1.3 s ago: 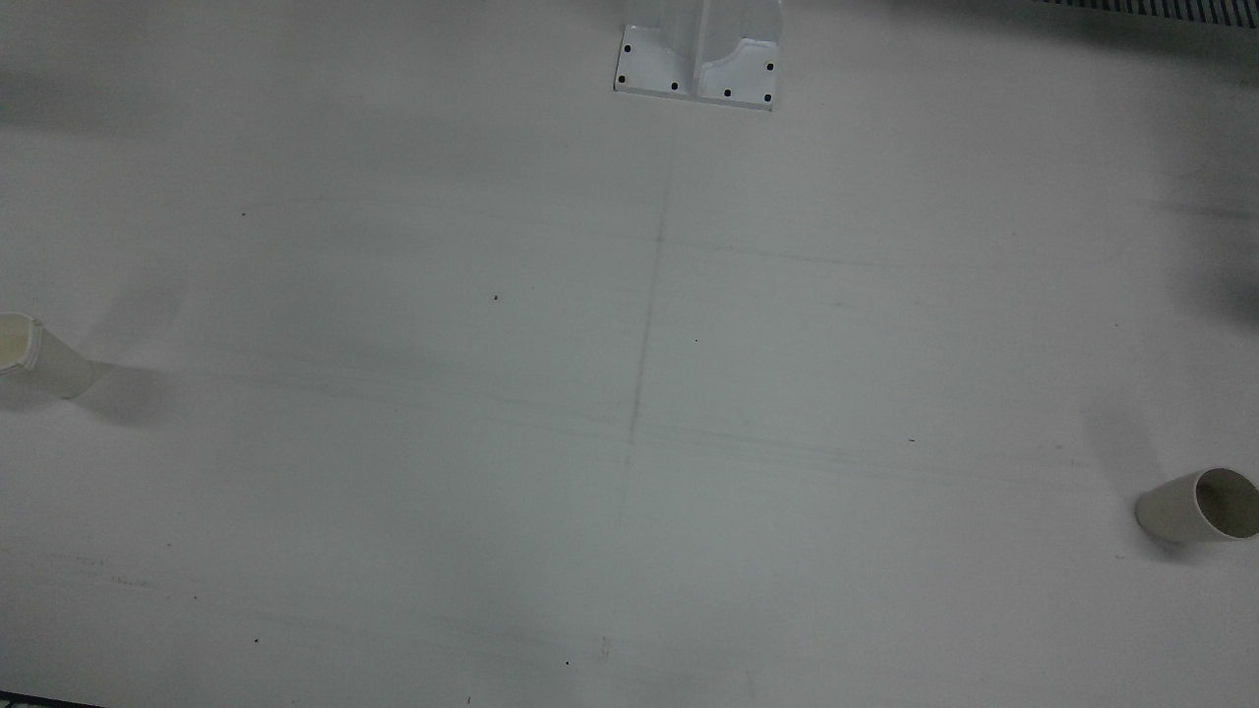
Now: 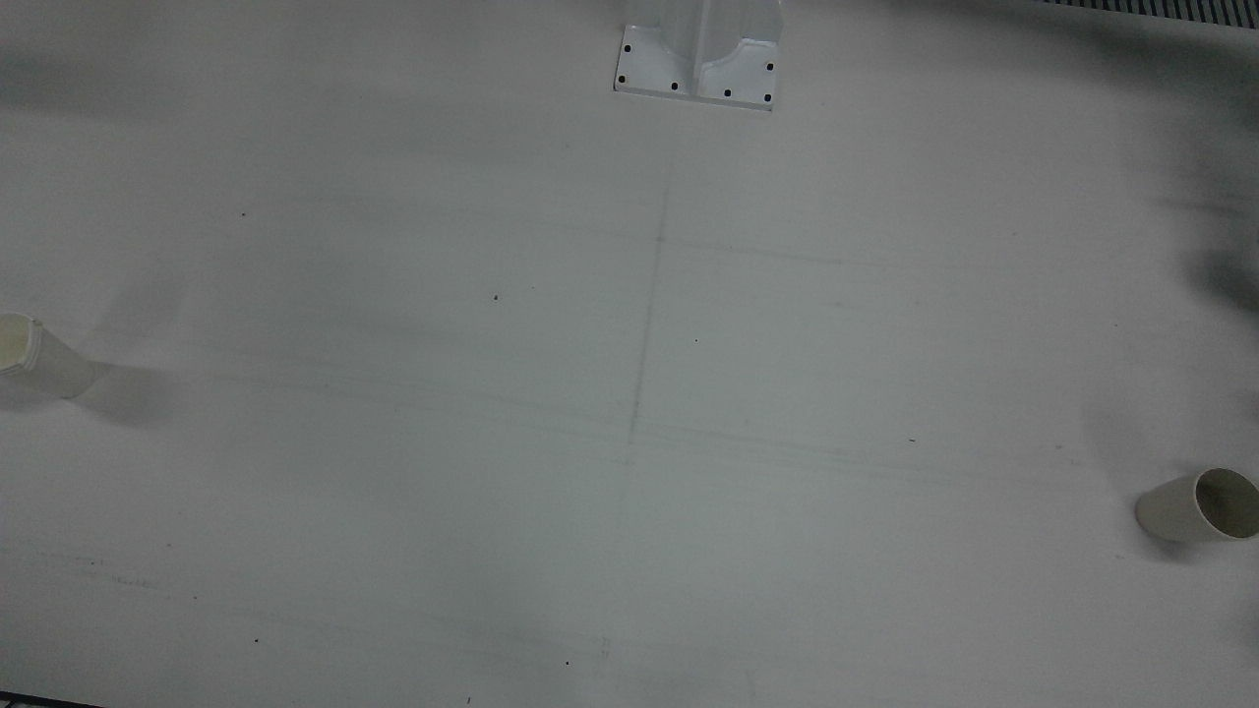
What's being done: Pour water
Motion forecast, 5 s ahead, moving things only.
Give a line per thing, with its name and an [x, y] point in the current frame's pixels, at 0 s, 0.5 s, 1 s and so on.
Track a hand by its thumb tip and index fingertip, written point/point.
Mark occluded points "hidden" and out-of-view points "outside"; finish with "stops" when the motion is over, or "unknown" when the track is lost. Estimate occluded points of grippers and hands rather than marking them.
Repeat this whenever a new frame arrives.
beige round cup: [1200, 507] [1200, 507] [1200, 507] [1199, 507] [1189, 504] [1180, 501] [1174, 499] [1172, 498] [1169, 495] [1162, 486] [1154, 476]
right robot hand: outside outside outside [1186, 429]/[1251, 604] [1165, 426]/[1217, 569] [1145, 424]/[1182, 535] [1132, 431]/[1163, 516] [1129, 450]/[1164, 518] [1126, 462]/[1163, 517] [1118, 452]/[1155, 508] [1111, 443]/[1147, 500]

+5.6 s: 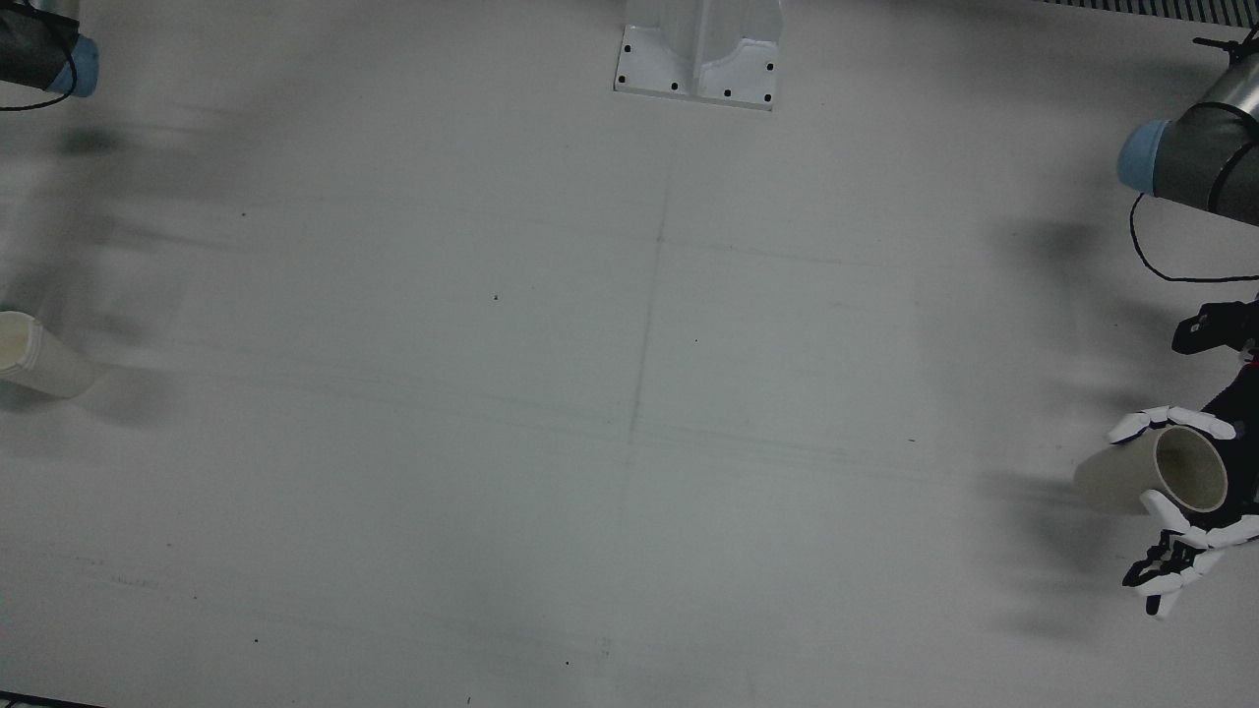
beige round cup: [1151, 470] [1152, 468] [1152, 467] [1121, 458] [1064, 442] [893, 400] [722, 358] [638, 338] [579, 325] [520, 312] [496, 295]
white translucent cup: [35, 356] [32, 354] [29, 353] hidden hidden hidden hidden hidden hidden [315, 197] [353, 234]
left robot hand: outside outside [63, 328]/[39, 382] outside outside outside outside outside outside [293, 155]/[384, 313] [351, 196]/[412, 338]
right robot hand: [1108, 437]/[1143, 494] [1109, 435]/[1145, 492] [1111, 433]/[1146, 490] [1081, 424]/[1112, 479] [1025, 407]/[1048, 460] [869, 363]/[864, 417] [713, 319]/[680, 373] [637, 299]/[592, 351] [583, 286]/[530, 335] [529, 273]/[469, 318] [509, 259]/[445, 299]

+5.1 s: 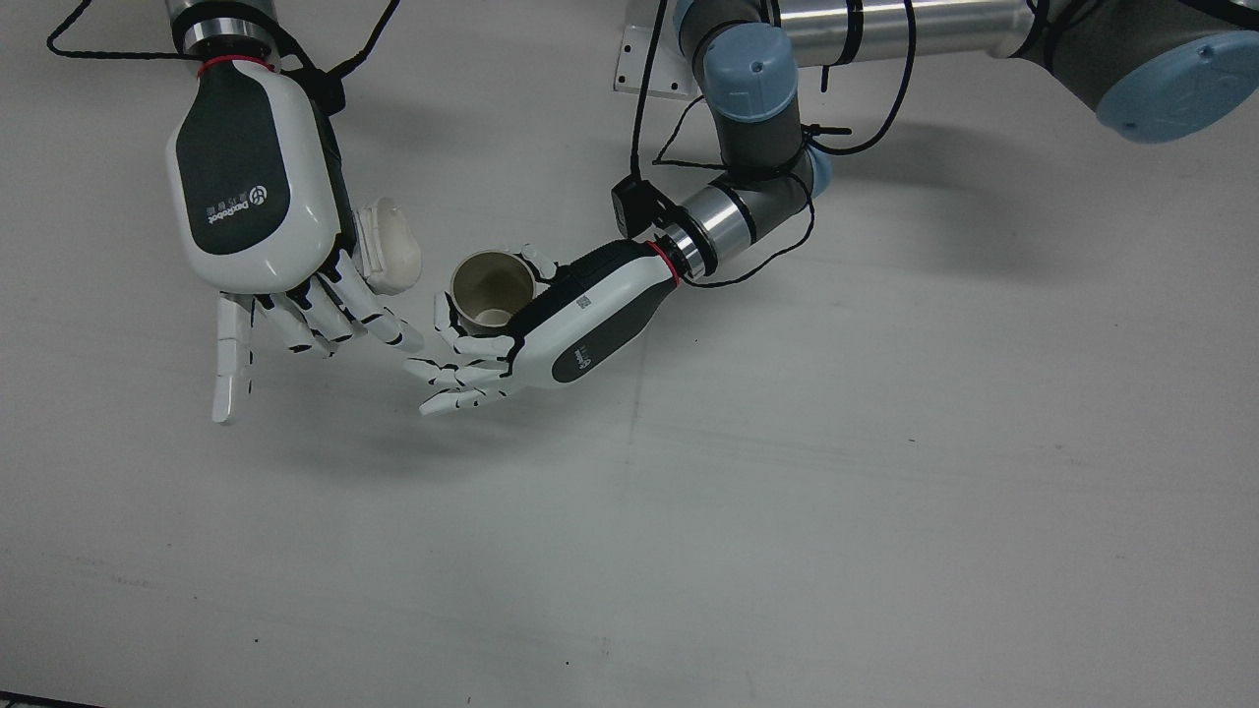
beige round cup: [492, 291] [536, 297] [580, 304] [680, 346] [824, 417] [967, 488] [1066, 514] [1142, 517] [1156, 520] stops
white translucent cup: [362, 244] [219, 228] [75, 212] hidden hidden hidden hidden hidden hidden hidden hidden
left robot hand: [366, 207]/[419, 344] [241, 226]/[248, 330] [116, 245]/[76, 315] outside outside outside outside outside outside outside outside
right robot hand: [506, 256]/[441, 295] [539, 260]/[486, 303] [572, 264]/[531, 311] [660, 304]/[635, 356] [794, 375]/[786, 429] [927, 445]/[937, 502] [1024, 475]/[1042, 529] [1103, 485]/[1124, 533] [1141, 453]/[1158, 577] [1175, 417]/[1187, 628] [1184, 414]/[1198, 637]

